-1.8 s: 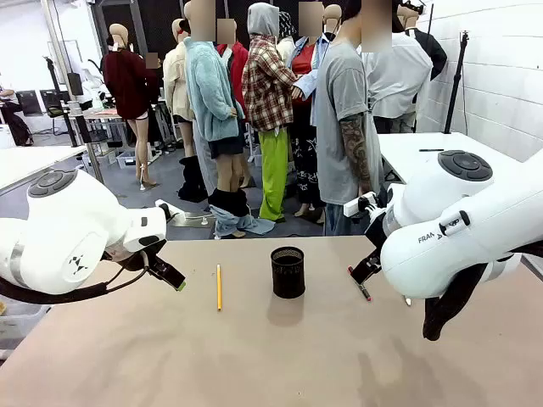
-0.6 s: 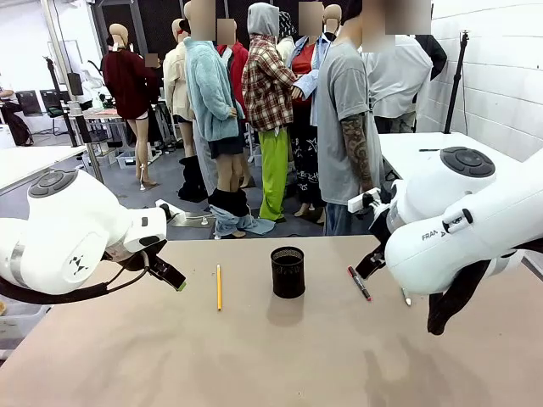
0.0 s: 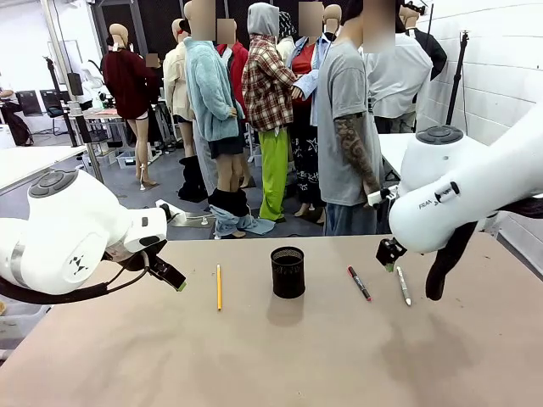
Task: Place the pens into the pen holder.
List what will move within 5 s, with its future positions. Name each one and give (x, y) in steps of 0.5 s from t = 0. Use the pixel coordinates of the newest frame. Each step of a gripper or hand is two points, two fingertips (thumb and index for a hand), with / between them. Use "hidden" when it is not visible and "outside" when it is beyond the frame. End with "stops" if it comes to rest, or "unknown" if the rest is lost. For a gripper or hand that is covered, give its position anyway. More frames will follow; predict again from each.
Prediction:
white pen: (404, 286) (404, 286) (404, 286) (403, 286) (396, 281) (368, 251) (341, 220) (316, 209) (295, 212) (287, 224) (280, 237)
hand on the left: (379, 197)/(373, 206) (406, 152)/(403, 160) outside outside outside outside outside outside outside outside outside
robot's right gripper: (419, 252)/(388, 267) (418, 265)/(388, 276) (421, 277)/(390, 285) (411, 283)/(392, 288) (404, 289)/(400, 290) (387, 262)/(383, 263) (348, 223)/(346, 224) (314, 210)/(312, 210) (286, 213)/(286, 213) (276, 229)/(275, 230) (274, 242)/(274, 243)

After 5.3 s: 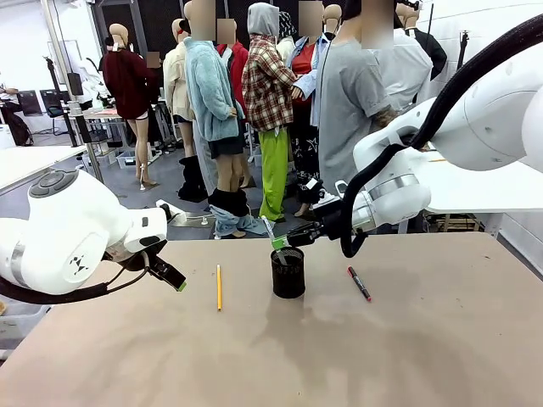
white pen: (276, 244) (278, 249) (283, 268) stops
robot's right gripper: (273, 245)/(273, 246) (277, 249)/(277, 250) (280, 244)/(278, 248) (303, 211)/(300, 216) (348, 194)/(340, 200) (371, 219)/(360, 225) (362, 240)/(346, 247) (366, 265)/(349, 272) (366, 279)/(349, 287) (366, 283)/(349, 290) (361, 287)/(354, 290)

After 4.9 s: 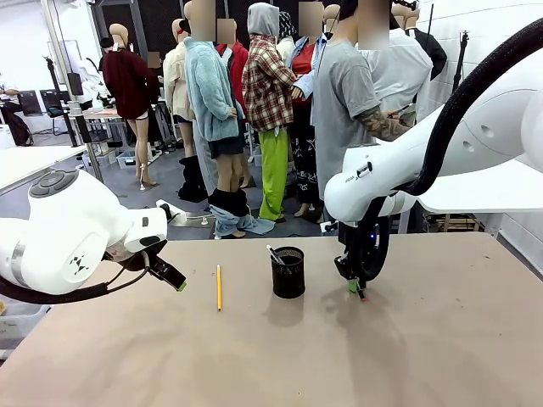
red and black marker: (357, 284) (355, 284) (332, 242) (314, 238) (297, 234) (279, 230) (279, 240) (281, 261) (283, 272) stops
hand on the left: outside outside outside outside outside outside outside outside outside (383, 113)/(387, 118) (371, 110)/(375, 116)
hand on the right: (394, 112)/(399, 119) outside outside outside outside outside outside outside outside (379, 130)/(376, 141) (374, 128)/(370, 143)
robot's right gripper: (363, 286)/(352, 290) (358, 286)/(355, 287) (337, 249)/(334, 250) (307, 218)/(305, 219) (285, 222)/(284, 222) (280, 235)/(279, 235) (280, 243)/(279, 244) (280, 249)/(278, 251) (289, 239)/(285, 245) (345, 213)/(336, 219) (400, 222)/(384, 228)

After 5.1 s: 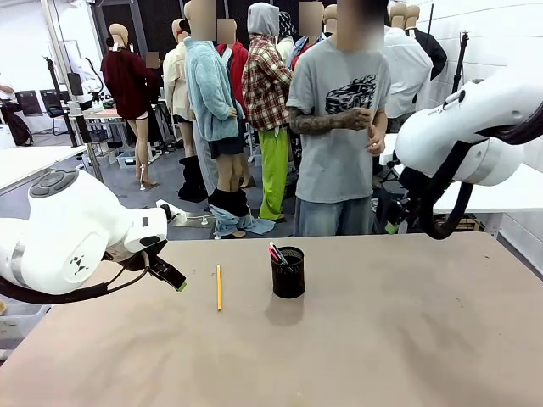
long yellow pencil: (219, 287) (219, 287) (219, 287) (219, 287) (219, 287) (217, 288) (210, 288) (210, 284) (206, 261) (197, 244) (167, 233)
short yellow pencil: (370, 122) (308, 131) (293, 135) (278, 141) (251, 147) (229, 150) (230, 151) (256, 155) (276, 151) (280, 161) (280, 195)
black marker: (367, 119) (306, 129) (291, 134) (276, 141) (249, 147) (228, 149) (229, 151) (255, 155) (275, 151) (281, 162) (281, 196)
hand on the left: (367, 109)/(371, 115) (314, 121)/(311, 128) (303, 129)/(300, 137) (288, 136)/(287, 144) (259, 143)/(259, 152) (237, 147)/(234, 156) (237, 145)/(236, 155) (260, 144)/(260, 155) (279, 138)/(281, 147) (284, 149)/(287, 162) (288, 187)/(291, 208)
hand on the right: (372, 128)/(368, 144) (322, 131)/(312, 149) (313, 145)/(304, 162) (298, 154)/(289, 171) (265, 156)/(255, 170) (236, 156)/(223, 164) (237, 154)/(225, 163) (258, 146)/(248, 163) (285, 154)/(284, 172) (307, 164)/(306, 183) (314, 173)/(311, 191)
robot's left gripper: (182, 287)/(157, 271) (185, 285)/(159, 270) (206, 277)/(176, 267) (223, 286)/(193, 277) (225, 290)/(196, 283) (222, 289)/(205, 285) (215, 287)/(210, 286) (213, 287)/(211, 287) (207, 266)/(205, 265) (232, 239)/(230, 239) (199, 233)/(198, 233)
robot's right gripper: (410, 226)/(391, 233) (439, 231)/(410, 238) (433, 231)/(405, 238) stops

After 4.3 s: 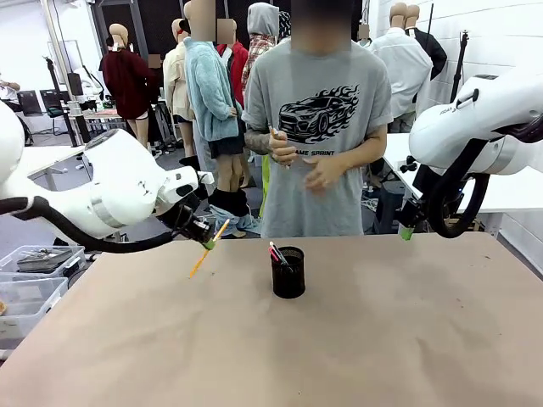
long yellow pencil: (209, 248) (179, 238) (149, 227) (126, 210) (175, 184) (215, 182) (244, 190) (266, 202) (288, 214) (300, 225) (302, 233)
short yellow pencil: (280, 148) (280, 182) (281, 216) (285, 242) (291, 261) stops
black marker: (281, 148) (281, 183) (282, 217) (283, 244) (285, 262) stops
hand on the left: (283, 134)/(286, 143) (287, 172)/(290, 189) (291, 210)/(293, 235) (298, 235)/(293, 261) (278, 207)/(257, 220) (248, 219)/(235, 230) (228, 233)/(224, 244) (225, 233)/(221, 244) (222, 233)/(218, 244) (229, 231)/(226, 242) (238, 231)/(235, 243)
hand on the right: (304, 160)/(305, 180) (311, 170)/(309, 188) (318, 179)/(313, 196) (320, 186)/(313, 202) (318, 202)/(313, 215) (324, 222)/(325, 233) (328, 233)/(333, 243) (326, 234)/(331, 244) (324, 234)/(328, 244) (331, 233)/(335, 244) (338, 233)/(342, 244)
robot's left gripper: (212, 246)/(211, 246) (221, 236)/(219, 235) (170, 224)/(169, 224) (121, 210)/(121, 209) (176, 182)/(175, 181) (236, 186)/(235, 186) (242, 192)/(241, 191) (282, 200)/(282, 199) (296, 211)/(295, 210) (302, 224)/(302, 223) (302, 232)/(301, 231)

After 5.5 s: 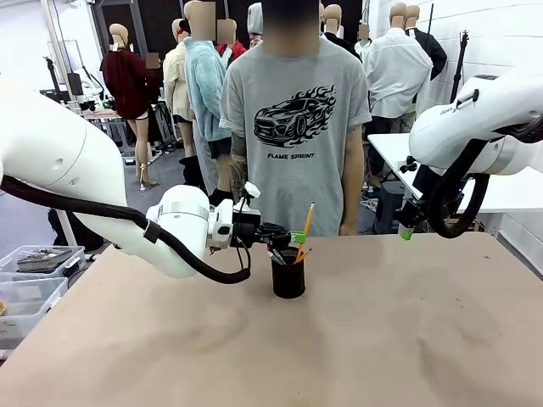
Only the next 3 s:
long yellow pencil: (304, 241) (302, 251) (298, 258) stops
robot's left gripper: (305, 239)/(304, 238) (305, 242)/(303, 240) (302, 237)/(297, 230) (281, 204)/(277, 197) (223, 213)/(214, 203) (192, 244)/(176, 232) (175, 254)/(156, 242)

